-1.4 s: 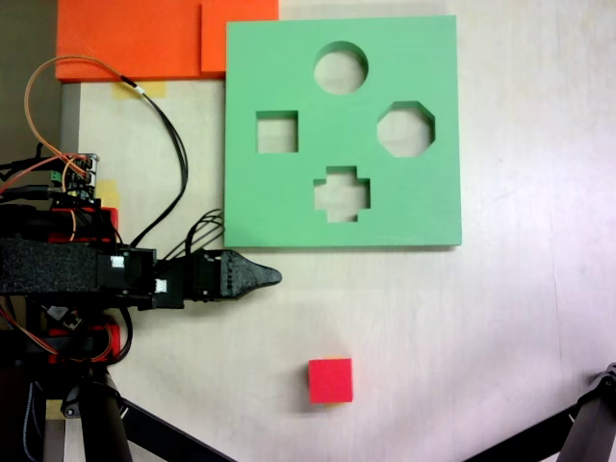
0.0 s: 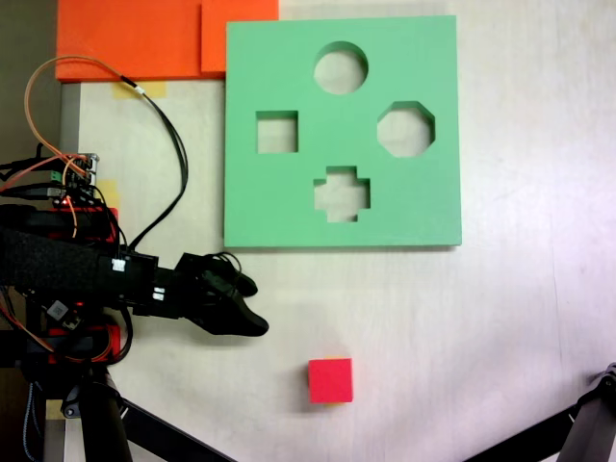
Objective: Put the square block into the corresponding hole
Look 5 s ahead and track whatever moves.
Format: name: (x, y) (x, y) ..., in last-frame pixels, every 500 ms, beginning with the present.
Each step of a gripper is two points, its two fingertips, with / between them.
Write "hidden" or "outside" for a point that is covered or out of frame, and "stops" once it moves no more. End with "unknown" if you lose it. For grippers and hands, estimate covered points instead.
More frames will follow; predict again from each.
red square block: (330, 380) (330, 380) (330, 380) (330, 380) (330, 380) hidden hidden hidden (308, 310) (285, 187) (267, 155)
gripper: (266, 309)/(231, 290) (215, 333)/(186, 299) (271, 386)/(210, 310) (341, 388)/(274, 319) (352, 388)/(289, 323) (321, 374)/(283, 331) (301, 363)/(271, 328) (298, 363)/(268, 328) (300, 329)/(263, 296) (279, 204)/(232, 192) (266, 185)/(219, 175)

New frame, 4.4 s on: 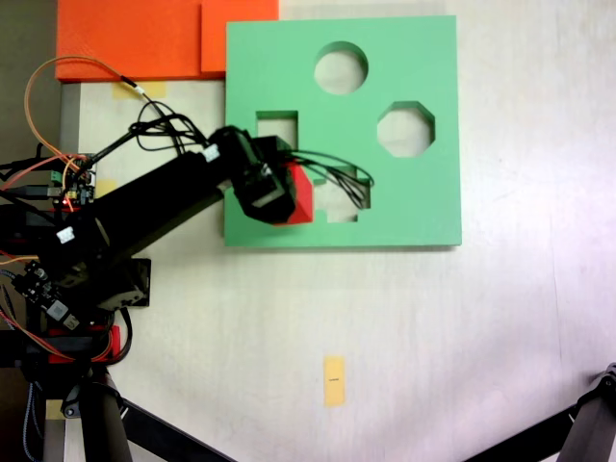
red square block: (289, 193) (271, 161) (269, 131) (274, 121) (275, 123) stops
gripper: (286, 219)/(239, 204) (265, 186)/(218, 175) (286, 152)/(239, 144) (284, 151)/(238, 144) (289, 149)/(243, 142) (293, 149)/(243, 141) (320, 135)/(236, 127) (318, 191)/(237, 179) (360, 301)/(301, 283) (284, 271)/(244, 272) (271, 268)/(232, 272)

